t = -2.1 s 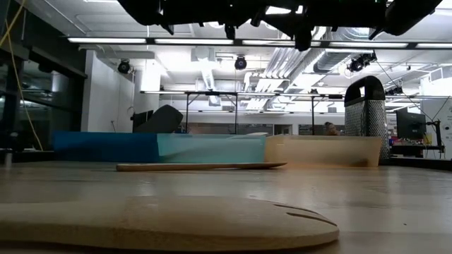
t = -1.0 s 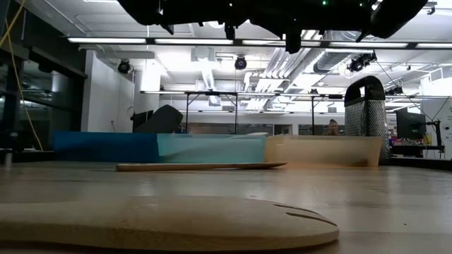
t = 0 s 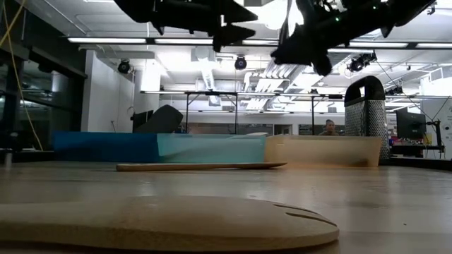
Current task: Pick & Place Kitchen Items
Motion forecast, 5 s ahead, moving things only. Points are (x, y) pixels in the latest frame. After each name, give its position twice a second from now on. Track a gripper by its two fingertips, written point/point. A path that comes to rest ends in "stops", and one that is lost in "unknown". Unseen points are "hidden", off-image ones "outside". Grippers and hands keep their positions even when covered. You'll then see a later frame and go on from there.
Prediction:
grey kitchen knife: (286, 24) (301, 53) (317, 84) (320, 114) (318, 131) (323, 148) (326, 157) stops
robot's left gripper: (255, 31)/(258, 16) (230, 44)/(234, 31) (230, 44)/(233, 31) (230, 44)/(233, 32) (229, 45)/(233, 33) (229, 45)/(233, 33) (229, 45)/(233, 33) (227, 52)/(231, 40) (218, 68)/(222, 58) (212, 82)/(216, 74) (219, 116)/(229, 110)
robot's right gripper: (271, 55)/(273, 59) (304, 88)/(307, 90) (338, 110)/(341, 109) (353, 139)/(355, 138) (357, 146)/(358, 144) (360, 144)/(361, 142) (359, 145)/(361, 143) (342, 128)/(349, 126) (326, 86)/(336, 91) (327, 42)/(334, 52) (331, 28)/(333, 41)

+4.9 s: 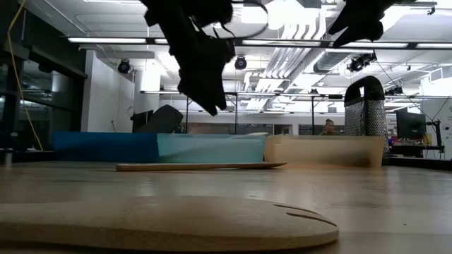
wooden spoon: (201, 167) (201, 167) (201, 167) (201, 167) (201, 167) (198, 166) (201, 138) (221, 106) (236, 89) (244, 83) (240, 87)
robot's left gripper: (217, 111)/(226, 104) (218, 133)/(230, 127) (209, 151)/(220, 149) (200, 166)/(210, 166) (193, 172)/(198, 173) (188, 174)/(189, 173) (198, 137)/(199, 133) (221, 102)/(223, 97) (236, 87)/(239, 85) (244, 82)/(248, 81) (237, 88)/(239, 88)
robot's right gripper: (329, 35)/(333, 46) outside/(341, 17) outside/(346, 8) outside/(345, 9) outside/(345, 10) outside/(345, 12) outside/(345, 12) outside/(345, 15) outside/(345, 15) outside/(345, 16) (345, 2)/(342, 23)

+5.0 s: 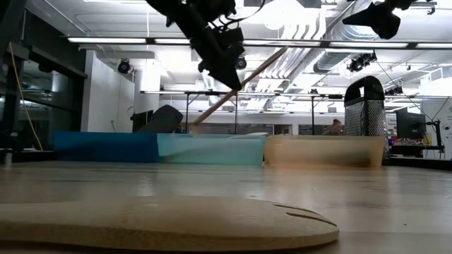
wooden spoon: (240, 87) (229, 108) (218, 121) (210, 130) (209, 132) (209, 134) (210, 135) (209, 138) (208, 142) stops
robot's left gripper: (237, 88)/(239, 88) (220, 112)/(222, 112) (214, 127)/(217, 128) (206, 133)/(209, 134) (206, 135)/(209, 136) (206, 136)/(209, 136) (206, 140)/(209, 141) (204, 141)/(208, 141) (203, 132)/(209, 133) (210, 98)/(215, 96) (195, 83)/(198, 76)
robot's right gripper: (345, 2)/(342, 23) (337, 14)/(337, 32) stops

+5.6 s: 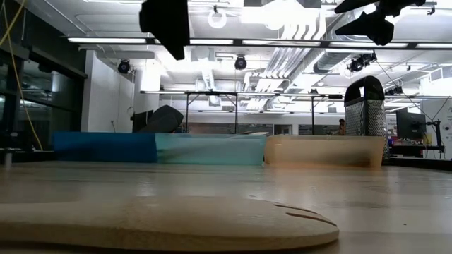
slotted wooden fork: (159, 223) (159, 223) (159, 223) (159, 223) (159, 223) (159, 223) (159, 223) (162, 222) (164, 211) (164, 194) (180, 141)
robot's left gripper: (183, 50)/(188, 34) (115, 29)/outside outside outside outside outside outside outside outside outside outside

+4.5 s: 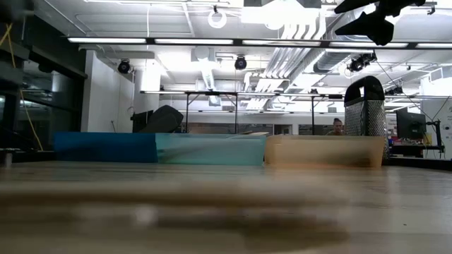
slotted wooden fork: (164, 193) (181, 137) (201, 89) (223, 89) (228, 92) (221, 102) (219, 121) (218, 131) (214, 138) (214, 139) (218, 140)
robot's left gripper: outside (10, 127)/outside (163, 81)/(167, 75) (201, 91)/(207, 88) (209, 96)/(213, 95) (200, 106)/(203, 106) (197, 126)/(200, 127) (194, 135)/(197, 135) (189, 141)/(191, 142) (187, 138)/(194, 139) (226, 80)/(233, 73)

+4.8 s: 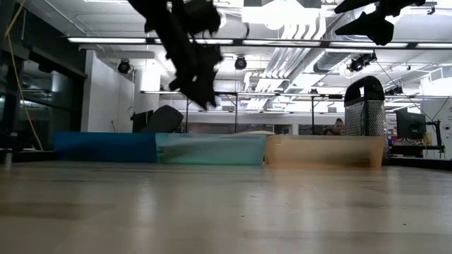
robot's left gripper: (205, 113)/(213, 110) (237, 58)/(244, 48) (194, 60)/(196, 49) (144, 67)/(140, 55) (129, 73)/(124, 61) (120, 80)/(113, 70) (118, 77)/(109, 66) stops
robot's right gripper: (335, 14)/(335, 33) (335, 14)/(335, 33) (335, 15)/(336, 34) (335, 15)/(336, 34) (335, 15)/(336, 34) (335, 15)/(336, 34) (335, 15)/(336, 34) (335, 15)/(336, 34) (337, 12)/(337, 32) outside/(349, 16) (364, 6)/(349, 30)

